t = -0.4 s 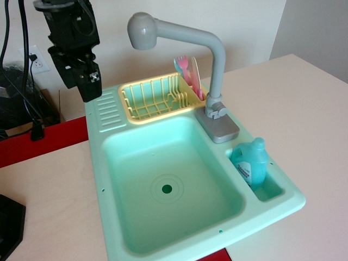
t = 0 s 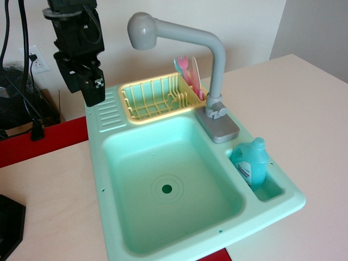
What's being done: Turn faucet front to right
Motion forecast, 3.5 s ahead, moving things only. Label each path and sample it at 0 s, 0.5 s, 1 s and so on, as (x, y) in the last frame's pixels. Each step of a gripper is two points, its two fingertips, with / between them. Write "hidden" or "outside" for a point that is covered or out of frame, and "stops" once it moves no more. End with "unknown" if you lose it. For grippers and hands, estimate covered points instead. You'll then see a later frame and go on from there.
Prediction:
gray toy faucet: (186, 48) (186, 48) (186, 48) (188, 50) (197, 63) (212, 75) (211, 70) (209, 67)
black robot gripper: (76, 90)/(96, 103) (92, 83)/(112, 95) (108, 76)/(127, 87) (121, 78)/(140, 90) (136, 105)/(156, 124) (149, 124)/(173, 147) (102, 130)/(123, 154) (52, 112)/(70, 130)

